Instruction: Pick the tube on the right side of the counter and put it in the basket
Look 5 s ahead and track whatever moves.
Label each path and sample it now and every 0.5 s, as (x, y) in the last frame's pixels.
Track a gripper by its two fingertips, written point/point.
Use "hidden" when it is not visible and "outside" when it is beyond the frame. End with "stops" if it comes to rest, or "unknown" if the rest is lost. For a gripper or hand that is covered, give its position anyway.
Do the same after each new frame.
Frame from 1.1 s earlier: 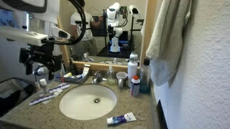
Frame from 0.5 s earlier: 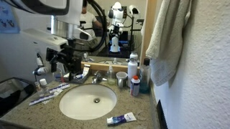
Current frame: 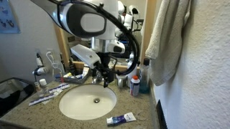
blue and white toothpaste tube: (121, 119) (121, 119) (121, 119) (121, 118) (120, 116) (118, 112) (100, 92) (81, 75) (74, 73) (72, 73) (74, 74)
gripper: (106, 86)/(95, 77) (113, 102)/(106, 91) (112, 120)/(108, 106) outside/(111, 115) (114, 127)/(113, 121) (112, 120)/(110, 114) (96, 99)/(94, 96) (79, 80)/(76, 78) (75, 74)/(71, 74) (75, 75)/(70, 76) (76, 76)/(71, 78)

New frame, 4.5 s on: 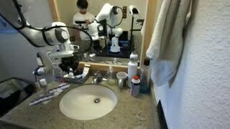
blue and white toothpaste tube: (72, 73) (74, 74) (76, 74) (77, 75) stops
gripper: (75, 75)/(70, 76) (76, 76)/(71, 78) (78, 74)/(74, 76) (78, 72)/(75, 74) (83, 73)/(79, 75) (87, 73)/(84, 75) (87, 75)/(83, 76) (87, 74)/(81, 77) (88, 73)/(79, 76) (83, 66)/(73, 67) (81, 57)/(69, 55)

